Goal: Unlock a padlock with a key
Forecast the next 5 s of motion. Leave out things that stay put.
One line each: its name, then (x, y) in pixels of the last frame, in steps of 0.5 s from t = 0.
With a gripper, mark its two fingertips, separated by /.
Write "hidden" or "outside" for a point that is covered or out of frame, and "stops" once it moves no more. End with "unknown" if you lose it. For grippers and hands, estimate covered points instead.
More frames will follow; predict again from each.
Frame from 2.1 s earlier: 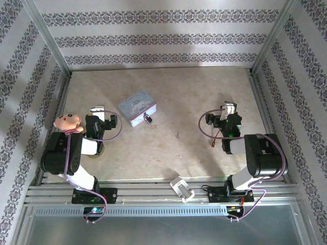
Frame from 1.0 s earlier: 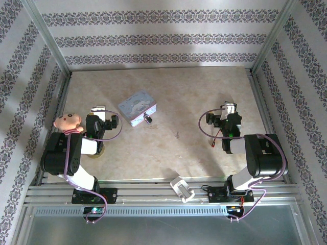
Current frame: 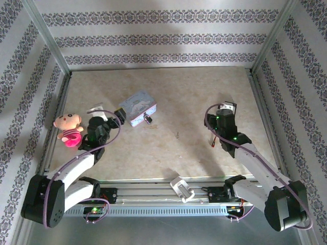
small silver key: (177, 135) (177, 135) hidden hidden hidden (189, 143) (189, 143) (189, 143) hidden hidden hidden
robot's left gripper: (105, 112)/(121, 108) (121, 119)/(137, 116) (124, 118)/(139, 115) (124, 118)/(139, 115) (124, 118)/(139, 115) (124, 117)/(139, 114) (124, 117)/(139, 114) (124, 116)/(139, 113) (124, 116)/(139, 113) (125, 116)/(140, 113) (143, 118)/(155, 120)
robot's right gripper: (210, 115)/(221, 118) (184, 131)/(195, 131) (175, 133)/(182, 132) (176, 134)/(183, 133) (185, 140)/(193, 140) (194, 138)/(203, 138) (194, 138)/(202, 139) (190, 138)/(197, 140) (193, 140)/(196, 140) (191, 137)/(191, 137) (191, 125)/(191, 126)

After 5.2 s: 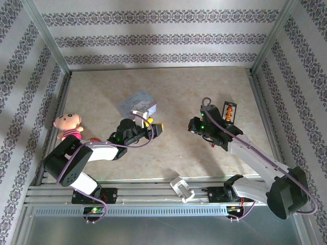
small silver key: hidden hidden hidden (177, 121) (175, 120) (169, 114) (169, 114) (168, 114) (168, 113) (178, 109) (176, 107)
robot's left gripper: (153, 120)/(163, 124) (171, 121)/(177, 130) (176, 118)/(180, 126) (177, 118)/(179, 120) (175, 118)/(175, 118) (169, 112)/(169, 112) (169, 113)/(169, 113) (170, 113)/(170, 113) (169, 112)/(169, 112) (165, 110)/(172, 118) (155, 100)/(164, 105)
robot's right gripper: (191, 124)/(191, 124) (184, 119)/(184, 119) (180, 118)/(180, 118) (178, 119)/(178, 119) (178, 117)/(178, 118) (177, 115)/(181, 117) (173, 110)/(178, 112) (168, 111)/(173, 113) (170, 113)/(170, 113) (178, 108)/(178, 108) (179, 106)/(179, 106)

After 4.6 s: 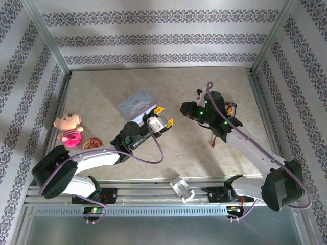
small silver key: (180, 108) (175, 107) (172, 106) (171, 105) (171, 104) (168, 105) (166, 105) (166, 105) (166, 104) (166, 108) (169, 117)
robot's left gripper: (164, 110)/(172, 119) (156, 99)/(165, 104) (165, 100)/(167, 101) (167, 101)/(168, 102) (156, 96)/(158, 96) (161, 99)/(163, 100) (165, 101)/(166, 102) (165, 101)/(166, 101) (165, 101)/(165, 101) (164, 104)/(164, 104) (168, 114)/(168, 114)
robot's right gripper: (180, 107)/(180, 107) (177, 106)/(177, 107) (174, 106)/(174, 106) (174, 105)/(174, 105) (174, 105)/(174, 105) (170, 106)/(170, 106) (169, 104)/(169, 104) (169, 104)/(169, 104) (169, 104)/(169, 104) (173, 103)/(176, 101) (178, 110)/(183, 105)

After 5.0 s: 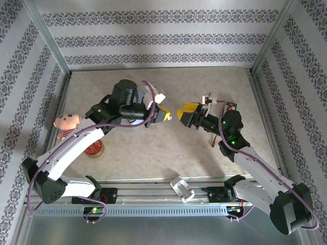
small silver key: (169, 117) (165, 124) (166, 127) (167, 124) (167, 122) (167, 121) (167, 119) (167, 118) (167, 117) (169, 114) (171, 111)
robot's left gripper: (169, 114)/(169, 114) (164, 122)/(164, 122) (166, 123)/(166, 123) (168, 122)/(168, 122) (168, 119)/(168, 119) (168, 116)/(168, 116) (167, 116)/(167, 116) (167, 115)/(167, 115) (166, 114)/(166, 114) (166, 113)/(166, 114) (160, 102)/(166, 114)
robot's right gripper: (178, 110)/(183, 105) (179, 113)/(186, 110) (171, 123)/(175, 119) (168, 125)/(170, 120) (167, 126)/(167, 121) (167, 124)/(167, 121) (167, 123)/(167, 120) (166, 122)/(167, 119) (167, 120)/(167, 118) (168, 118)/(168, 118) (173, 112)/(173, 112)

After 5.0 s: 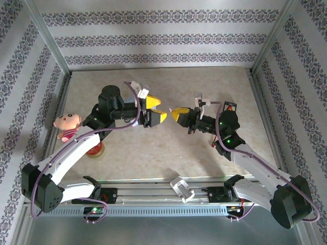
small silver key: (171, 111) (178, 113) (178, 105) (175, 96) hidden hidden hidden hidden hidden hidden hidden
light blue tin box: (137, 108) (137, 108) (137, 108) (140, 108) (145, 107) (148, 109) (149, 111) (148, 111) (149, 111) (149, 108) (150, 106)
robot's left gripper: (160, 102)/(166, 114) (132, 96)/(150, 96) (116, 106)/(133, 99) (118, 109)/(133, 101) (129, 104)/(140, 98) (133, 107)/(144, 101) (121, 115)/(133, 107) (138, 124)/(153, 122) (141, 124)/(153, 124) (144, 122)/(155, 122) (145, 120)/(154, 119)
robot's right gripper: (173, 112)/(173, 112) (180, 115)/(180, 115) (185, 111)/(185, 111) (170, 92)/(170, 92) (162, 93)/(162, 93) (167, 102)/(167, 102) (180, 111)/(180, 111) (187, 123)/(187, 123) (191, 120)/(191, 120) stops

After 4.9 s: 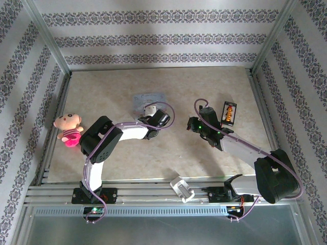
small silver key: hidden hidden hidden hidden hidden (178, 137) (171, 143) (166, 137) stops
light blue tin box: (150, 107) (150, 106) (150, 105) (150, 104) (150, 105) (152, 109) (155, 113) stops
robot's left gripper: (145, 120)/(154, 119) (145, 119)/(153, 119) (146, 119)/(153, 119) (147, 119)/(153, 119) (148, 120)/(152, 119) (156, 126)/(160, 124) (160, 131)/(164, 129) (162, 131)/(165, 128) stops
robot's right gripper: (191, 121)/(191, 121) (191, 121)/(191, 121) (191, 121)/(191, 121) (191, 121)/(191, 121) (188, 125)/(188, 125) (179, 139)/(179, 139) (173, 145)/(173, 145) (168, 140)/(168, 140) stops

